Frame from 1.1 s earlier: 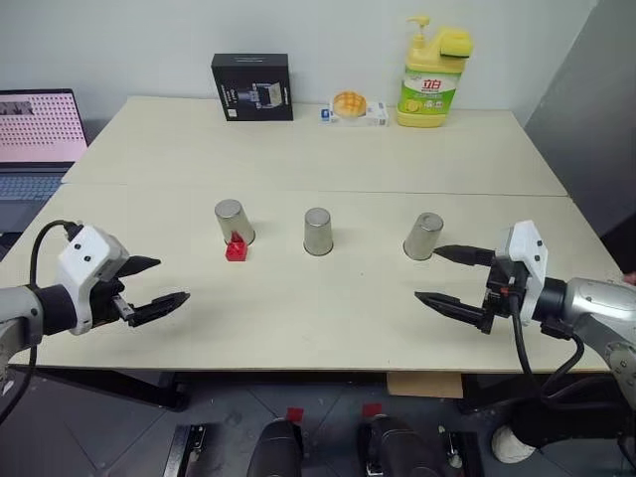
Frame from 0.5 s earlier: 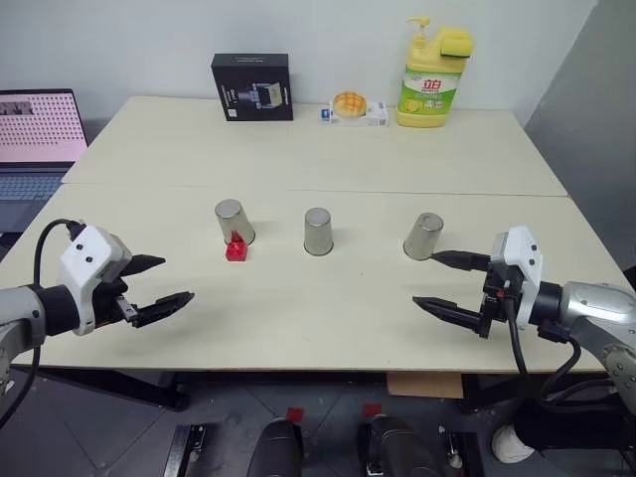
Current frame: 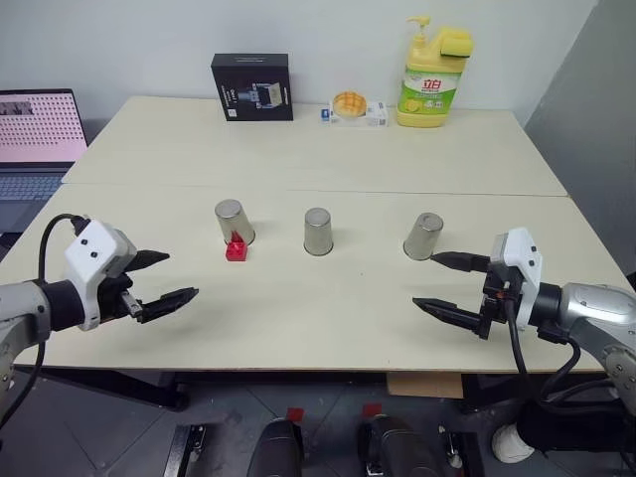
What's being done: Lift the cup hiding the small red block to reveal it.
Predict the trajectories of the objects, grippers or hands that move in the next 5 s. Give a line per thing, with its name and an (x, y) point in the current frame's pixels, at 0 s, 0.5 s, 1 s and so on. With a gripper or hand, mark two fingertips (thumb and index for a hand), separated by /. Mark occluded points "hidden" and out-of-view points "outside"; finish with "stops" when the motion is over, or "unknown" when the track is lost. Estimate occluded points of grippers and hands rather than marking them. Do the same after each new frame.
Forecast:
steel cup: (235, 223) (235, 223) (235, 223) (268, 215) (322, 227) (323, 231) (324, 235) (322, 229) (338, 221) (367, 224) (370, 231)
steel cup: (318, 232) (318, 232) (318, 232) (286, 236) (229, 230) (223, 227) (217, 224) (216, 224) stops
small red block: (237, 251) (237, 251) (237, 251) hidden hidden hidden hidden hidden (322, 242) stops
left gripper: (170, 255)/(199, 290) (172, 256)/(201, 290) (176, 258)/(204, 292) (175, 258)/(203, 292) (175, 257)/(203, 292) (195, 256)/(219, 293) (215, 254)/(234, 293) (224, 253)/(243, 294) (240, 251)/(256, 294) (259, 251)/(273, 295) (248, 251)/(267, 292)
right gripper: (429, 257)/(412, 299) (429, 257)/(412, 299) (429, 257)/(412, 299) (428, 259)/(411, 302) (427, 261)/(409, 304) (381, 239)/(361, 270) (335, 217)/(312, 236) (322, 209)/(299, 223) (339, 202)/(316, 214) (365, 194)/(338, 210) (378, 197)/(347, 220)
hand on the right: outside outside (250, 221)/(226, 192) (272, 224)/(259, 194) (333, 236)/(311, 212) outside outside outside outside outside outside

